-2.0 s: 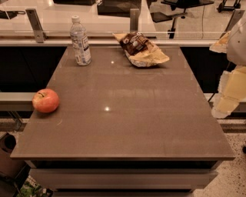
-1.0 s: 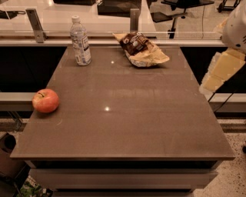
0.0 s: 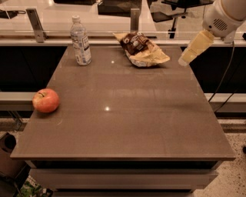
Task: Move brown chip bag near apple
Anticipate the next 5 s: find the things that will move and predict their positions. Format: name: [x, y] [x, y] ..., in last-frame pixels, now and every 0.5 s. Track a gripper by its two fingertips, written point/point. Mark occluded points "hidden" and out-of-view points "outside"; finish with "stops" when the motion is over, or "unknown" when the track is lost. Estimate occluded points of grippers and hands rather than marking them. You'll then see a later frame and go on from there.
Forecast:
robot gripper: [182, 63]/[183, 56] [172, 57]/[174, 51] [164, 52]/[166, 47] [160, 52]/[162, 47] [149, 54]/[152, 48] [139, 56]/[142, 49] [130, 55]/[135, 48] [128, 57]/[133, 50] [128, 60]/[133, 51] [128, 60]/[133, 53] [130, 59]/[133, 54]

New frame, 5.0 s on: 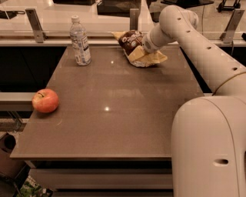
brown chip bag: [140, 49] [140, 49] [140, 48] [141, 47] [144, 45] [149, 38] [150, 33] [153, 31] [153, 34] [151, 40] [146, 48]
robot gripper: [130, 59]/[133, 54] [130, 59]/[133, 54] [130, 58]/[133, 54] [132, 57]/[134, 53] [136, 52]/[139, 48] [141, 45]/[143, 42] [143, 40]/[145, 37] [148, 39]/[150, 35] [148, 42]/[150, 39] [147, 49]/[149, 45] [143, 57]/[145, 53]

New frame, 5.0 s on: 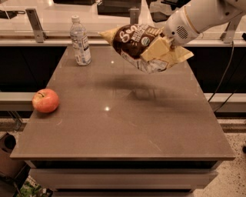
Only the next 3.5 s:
brown chip bag: [146, 48] [138, 56] [129, 62] [124, 71] [118, 80] [113, 84] [109, 86] [108, 86]
robot gripper: [143, 57]/[145, 53] [138, 65]/[139, 60] [131, 72]/[133, 67] [129, 82]/[130, 76] [125, 92]/[126, 85] [120, 95]/[122, 89] [118, 97]/[119, 90] [116, 97]/[118, 90]

